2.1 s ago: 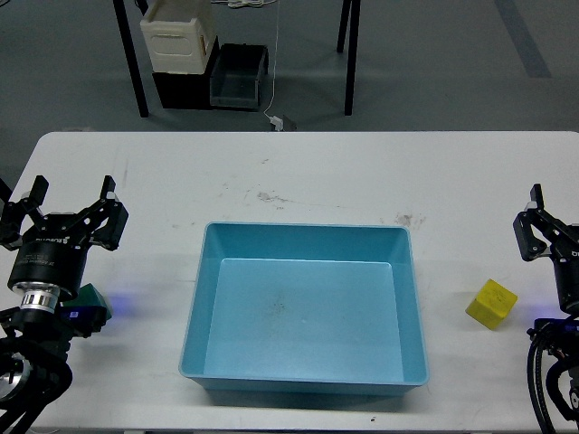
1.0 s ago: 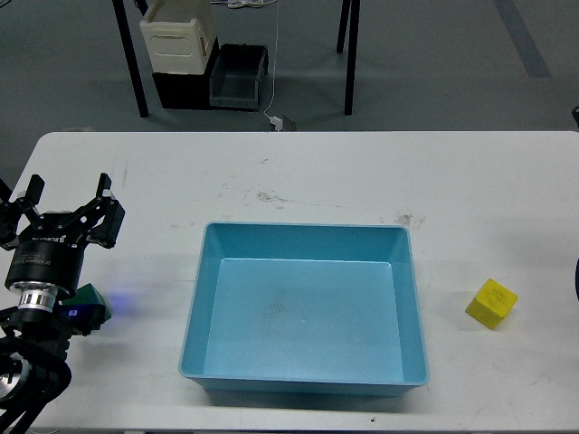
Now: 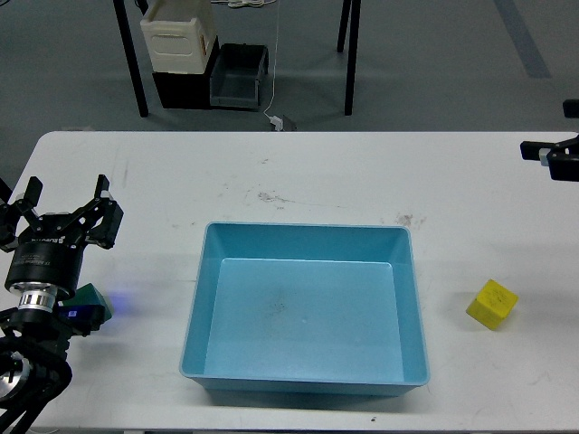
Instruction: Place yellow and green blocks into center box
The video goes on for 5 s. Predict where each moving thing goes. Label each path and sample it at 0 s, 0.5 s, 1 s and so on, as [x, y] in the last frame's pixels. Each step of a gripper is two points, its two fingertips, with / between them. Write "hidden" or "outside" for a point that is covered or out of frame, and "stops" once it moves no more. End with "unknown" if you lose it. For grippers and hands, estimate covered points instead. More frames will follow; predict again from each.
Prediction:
yellow block: [492, 304] [492, 304] [492, 304] [495, 299] [504, 286] [513, 273] [504, 171] [378, 111] [326, 187] [325, 285] [332, 299]
left gripper: [102, 176]/[35, 178] [102, 178]/[35, 180] [101, 179]/[35, 182] [100, 180]/[34, 183] [99, 180]/[32, 183] [97, 180]/[31, 183] [91, 177]/[24, 182] [90, 178]/[23, 182] [85, 175]/[18, 180] [77, 172]/[9, 177] [58, 160]/[6, 166]
right gripper: [522, 150]/[564, 108] [512, 231]/[548, 189] [498, 292]/[528, 252] [490, 315]/[518, 278] [491, 299]/[520, 266] [492, 282]/[523, 255] [477, 181]/[515, 153] [350, 133]/[387, 87] [304, 211]/[330, 162] [310, 305]/[324, 263] [298, 288]/[313, 245]

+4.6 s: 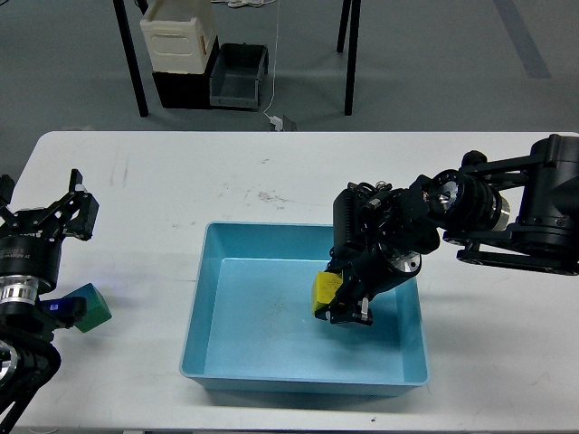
yellow block: [330, 295] [332, 301] [334, 307] stops
green block: [87, 307] [87, 307] [87, 307] [87, 307] [87, 307] [87, 307] [87, 307] [87, 307] [87, 307] [87, 307] [86, 285]
left gripper: [76, 171]/[8, 176] [51, 155]/[5, 162] [26, 140]/[1, 148] [0, 125]/[0, 134] outside [74, 64]/[44, 48] [136, 188]/[105, 156] [120, 293]/[97, 248] [92, 321]/[76, 276] [93, 322]/[73, 281] [96, 296]/[73, 263]
right gripper: [318, 314]/[329, 273] [290, 278]/[306, 234] [263, 243]/[284, 196] [255, 106]/[288, 82] [394, 11]/[429, 0] [530, 63]/[555, 48] [572, 137]/[577, 134] [577, 173]/[577, 173] [575, 177]/[577, 177] stops

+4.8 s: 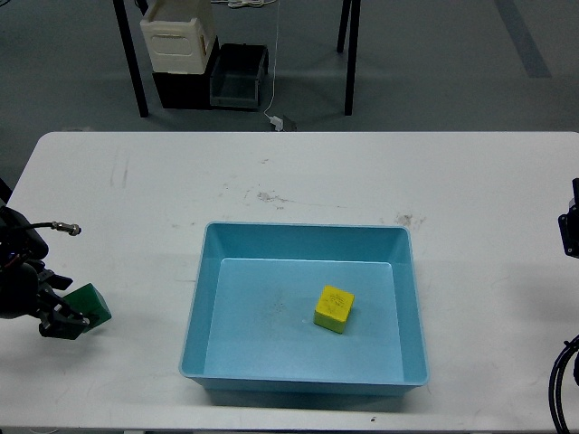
green block: [87, 307] [85, 250] [89, 195] [183, 198] [267, 276] [275, 284] [280, 291] [286, 299] [291, 308] [295, 316] [295, 316]
left gripper: [96, 318]/[72, 282] [97, 260]/[74, 231] [104, 205]/[82, 183] [197, 214]/[172, 183] [275, 295]/[266, 256] [283, 302]/[274, 264] [288, 308]/[279, 272] [312, 289]/[298, 251] [341, 264]/[320, 224] [375, 192]/[347, 171] [250, 146]/[196, 106]
right gripper: [576, 179]/[577, 179] [577, 180]/[577, 180] [577, 182]/[577, 182] [577, 184]/[577, 184] [577, 184]/[577, 184] [577, 184]/[577, 184] [577, 184]/[577, 184] [573, 181]/[577, 180] [566, 176]/[577, 174] [558, 162]/[577, 160] [549, 149]/[577, 150]

